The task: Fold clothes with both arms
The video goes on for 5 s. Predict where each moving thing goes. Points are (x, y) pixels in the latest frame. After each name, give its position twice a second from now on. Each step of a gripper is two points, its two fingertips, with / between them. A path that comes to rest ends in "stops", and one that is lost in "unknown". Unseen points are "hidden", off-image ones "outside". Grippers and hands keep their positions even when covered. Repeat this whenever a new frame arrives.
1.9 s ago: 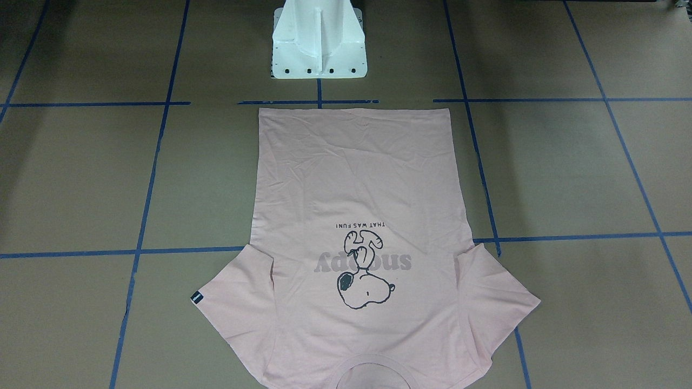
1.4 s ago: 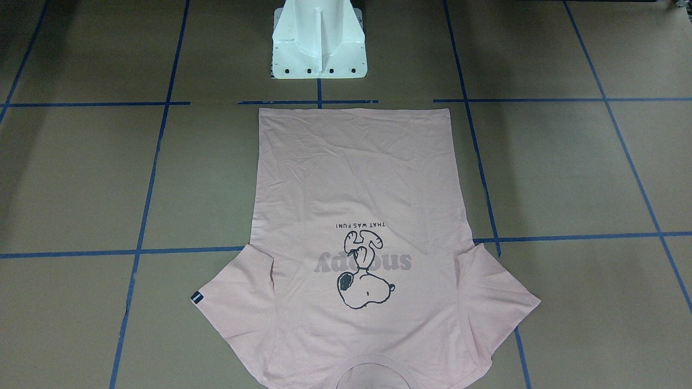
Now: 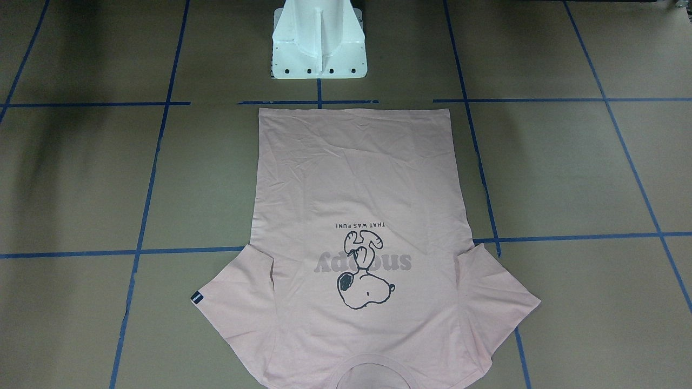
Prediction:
robot's left gripper: outside (663, 256)/(615, 234) (636, 261)/(588, 241) stops
robot's right gripper: outside (52, 263)/outside (170, 294)/(128, 295) (206, 294)/(174, 295) (205, 296)/(180, 296) (209, 298)/(185, 298) (210, 297)/(188, 297) (201, 299)/(198, 299) (224, 298)/(223, 298) (277, 291)/(277, 290) (298, 289)/(297, 289)

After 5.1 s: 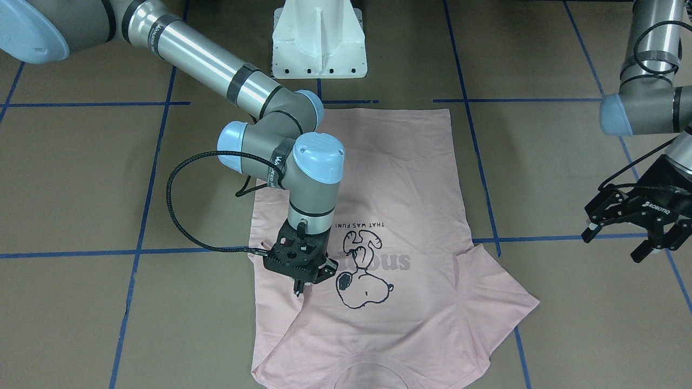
robot's left gripper: (631, 259)/(585, 241) (630, 261)/(584, 244) (621, 279)/(577, 273) (574, 301)/(548, 301) (555, 306)/(530, 306) (545, 306)/(523, 305) (541, 305)/(522, 304) (530, 305)/(528, 304) (518, 304)/(517, 303) (462, 296)/(462, 297) (424, 294)/(419, 296)
robot's right gripper: (300, 290)/(298, 289) (330, 296)/(297, 289) (295, 302)/(245, 306) (240, 290)/(190, 302) (229, 290)/(179, 302) (225, 291)/(176, 304) (220, 292)/(171, 304) stops

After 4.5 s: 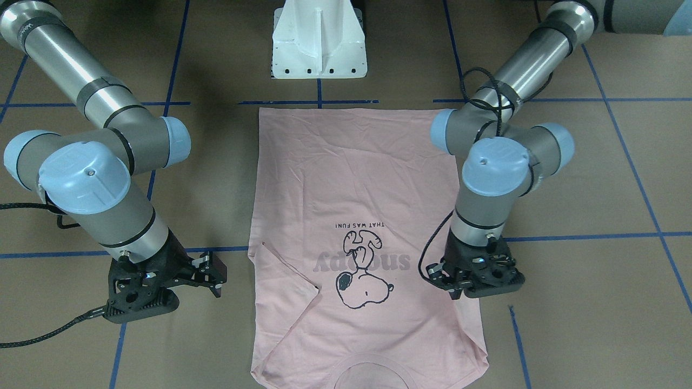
robot's left gripper: (457, 296)/(456, 296) (425, 294)/(417, 295) (449, 251)/(410, 249) (450, 193)/(409, 185) (454, 137)/(421, 132) (449, 118)/(430, 117) (448, 116)/(431, 116) (452, 117)/(435, 116) (451, 116)/(438, 116) (440, 114)/(440, 114) (437, 110)/(437, 110)
robot's right gripper: (218, 293)/(168, 305) (218, 292)/(169, 303) (260, 247)/(214, 256) (308, 128)/(268, 134) (295, 86)/(261, 90) (286, 84)/(254, 90) (285, 85)/(253, 90) (284, 86)/(252, 91) (284, 86)/(251, 92) (283, 86)/(251, 92) (278, 95)/(249, 97)

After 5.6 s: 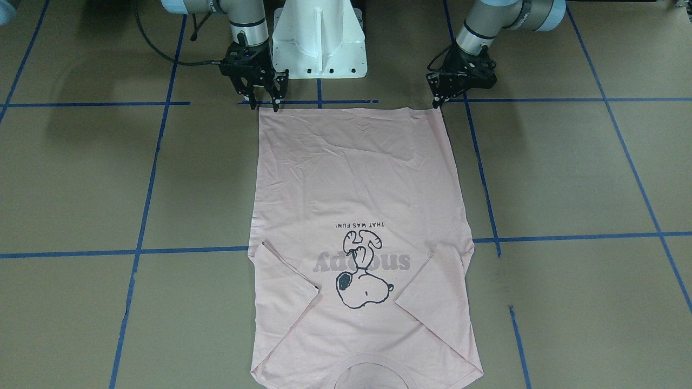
pink Snoopy T-shirt: (361, 256) (361, 256) (361, 256) (361, 256) (356, 235) (344, 185) (338, 174) (341, 205) (345, 229) (352, 232) (358, 234)
robot's left gripper: (435, 109)/(434, 109) (434, 109)/(434, 109) (434, 109)/(434, 109) (434, 109)/(434, 109) (429, 93)/(429, 93) (424, 23)/(423, 23) (423, 25)/(422, 25) (446, 86)/(445, 86) (473, 159)/(473, 159) (485, 234)/(484, 234) (485, 251)/(480, 251)
robot's right gripper: (276, 111)/(255, 109) (279, 116)/(258, 114) (277, 118)/(258, 116) (270, 117)/(270, 117) (270, 105)/(269, 104) (240, 38)/(239, 38) (234, 38)/(234, 38) (250, 130)/(249, 130) (249, 211)/(249, 211) (256, 268)/(256, 268) (260, 280)/(253, 279)

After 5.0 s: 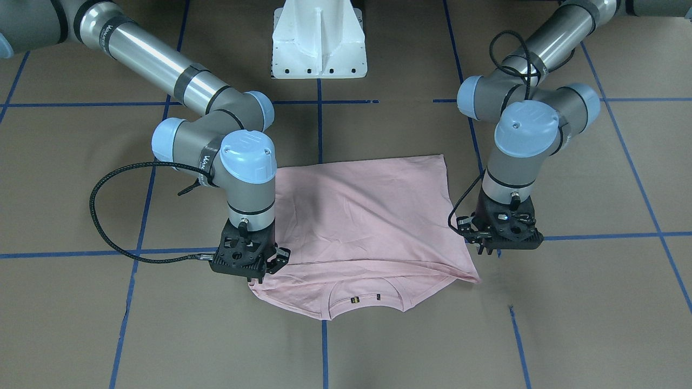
pink Snoopy T-shirt: (358, 234) (356, 234) (355, 234) (354, 234) (354, 234) (354, 234) (354, 234) (391, 248) (431, 262) (440, 272) (448, 281)
robot's left gripper: (485, 251)/(482, 251) (492, 228)/(461, 226) (471, 166)/(435, 164) (455, 165)/(432, 166) (450, 169)/(429, 169) (439, 166)/(427, 166) (435, 163)/(435, 163) (484, 192)/(484, 192) (550, 287)/(550, 287) (569, 342)/(568, 341) (634, 342)/(597, 334)
robot's right gripper: (258, 280)/(255, 279) (271, 272)/(233, 273) (248, 258)/(203, 266) (247, 256)/(201, 265) (246, 256)/(201, 265) (246, 257)/(200, 265) (246, 257)/(200, 265) (246, 257)/(200, 265) (245, 257)/(200, 265) (247, 256)/(201, 264) (302, 240)/(259, 243)

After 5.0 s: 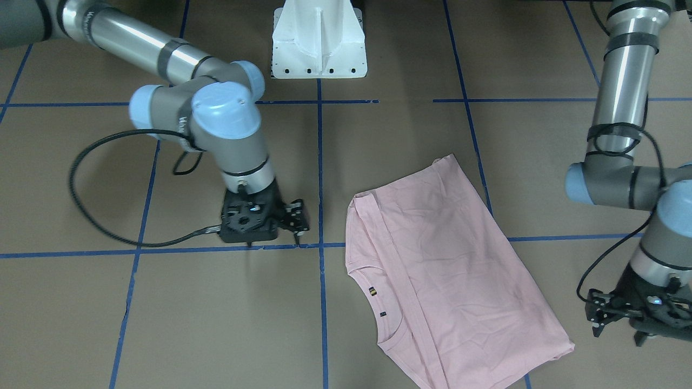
pink Snoopy T-shirt: (448, 281) (448, 281) (448, 281) (448, 281) (448, 281) (446, 280) (407, 256) (378, 234) (363, 214) (356, 203) (356, 203)
robot's left gripper: (629, 343)/(595, 335) (652, 334)/(599, 320) (650, 332)/(597, 318) (650, 331)/(597, 317) (651, 331)/(597, 317) (651, 331)/(598, 316) (650, 331)/(597, 316) (649, 331)/(596, 316) (645, 330)/(592, 316) (611, 303)/(563, 292) (503, 184)/(467, 179)
robot's right gripper: (294, 243)/(249, 246) (361, 219)/(335, 216) (369, 218)/(344, 215) (365, 218)/(344, 216) (365, 213)/(346, 211) (356, 212)/(355, 212) (332, 198)/(332, 198) (289, 145)/(288, 145) (302, 114)/(297, 114) (311, 99)/(279, 105) (302, 104)/(266, 113)

